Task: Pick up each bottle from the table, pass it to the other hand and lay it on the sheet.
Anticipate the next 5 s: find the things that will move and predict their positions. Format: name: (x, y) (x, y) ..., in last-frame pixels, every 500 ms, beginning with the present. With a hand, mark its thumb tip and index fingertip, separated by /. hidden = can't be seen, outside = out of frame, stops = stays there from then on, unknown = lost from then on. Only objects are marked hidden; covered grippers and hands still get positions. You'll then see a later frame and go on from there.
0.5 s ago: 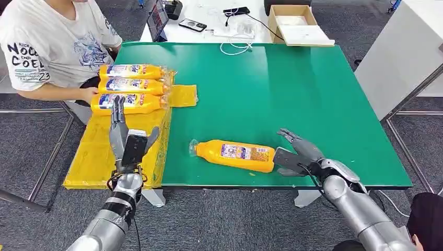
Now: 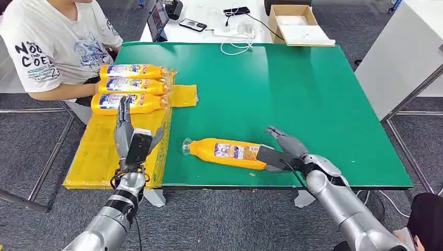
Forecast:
orange detergent bottle: (228, 153) (223, 152) (217, 151) (212, 151) (205, 153) (210, 132) (236, 106) (239, 107) (218, 125) (209, 133) (206, 135)
left robot hand: (161, 128)/(129, 98) (164, 131)/(134, 100) (167, 134)/(139, 102) (170, 136)/(142, 104) (171, 136)/(142, 104) (169, 138)/(140, 108) (169, 137)/(141, 114) (179, 139)/(162, 117) (187, 142)/(178, 118) (190, 145)/(185, 123) (192, 147)/(188, 126)
right robot hand: (267, 168)/(267, 130) (256, 170)/(255, 133) (245, 172)/(243, 136) (237, 172)/(235, 139) (229, 173)/(228, 144) (231, 160)/(237, 130) (248, 144)/(268, 114) (249, 147)/(273, 116) (234, 161)/(251, 128) (225, 167)/(240, 135) (222, 168)/(237, 137)
human hand on the right: (416, 237)/(397, 234) (413, 237)/(393, 234) (411, 238)/(390, 234) (409, 238)/(388, 234) (409, 240)/(386, 236) outside outside outside outside outside outside

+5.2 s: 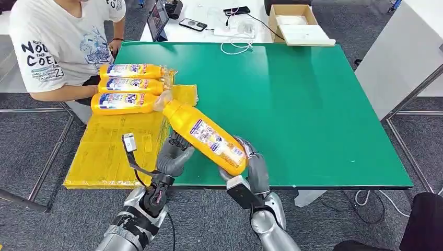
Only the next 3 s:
orange detergent bottle: (204, 136) (189, 144) (180, 148) (179, 148) (181, 142) (153, 135) (125, 128)
left robot hand: (193, 148)/(188, 127) (191, 150)/(189, 123) (190, 152)/(188, 122) (191, 150)/(186, 129) (198, 146)/(186, 125) (163, 139)/(157, 118) (129, 133)/(129, 110)
right robot hand: (221, 169)/(235, 137) (207, 178)/(218, 146) (197, 183)/(208, 150) (197, 182)/(206, 150) (200, 189)/(208, 147) (222, 173)/(230, 132) (245, 158)/(252, 117)

